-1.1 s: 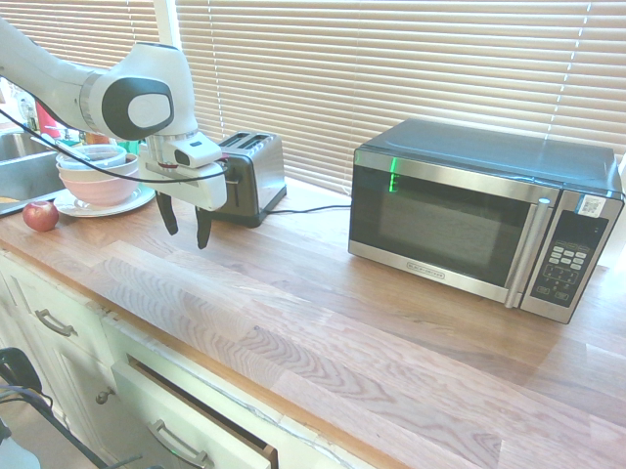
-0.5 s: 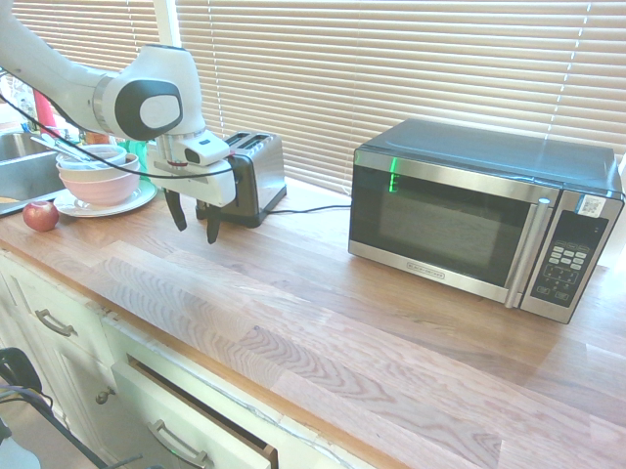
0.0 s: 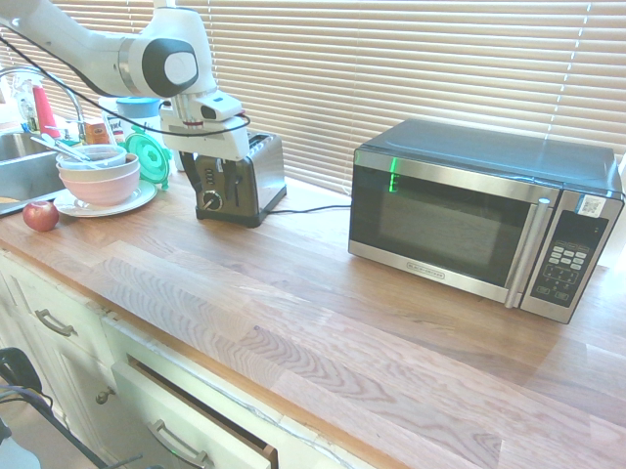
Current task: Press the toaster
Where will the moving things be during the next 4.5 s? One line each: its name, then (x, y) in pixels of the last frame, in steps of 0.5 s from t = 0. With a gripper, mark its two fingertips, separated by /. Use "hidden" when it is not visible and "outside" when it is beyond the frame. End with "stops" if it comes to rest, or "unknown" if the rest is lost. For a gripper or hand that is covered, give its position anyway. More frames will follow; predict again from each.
black toaster lever: (232, 182) (232, 182) (232, 182) (232, 182) (232, 182) (232, 182) (232, 183) (232, 186) (232, 190) (233, 194)
gripper: (229, 193)/(201, 186) (247, 182)/(220, 175) (242, 178)/(215, 172) (241, 176)/(220, 172) (236, 175)/(226, 173) (230, 171)/(229, 170) (233, 165)/(233, 165) (235, 177)/(235, 177) (234, 177)/(234, 177) (231, 187)/(231, 187)

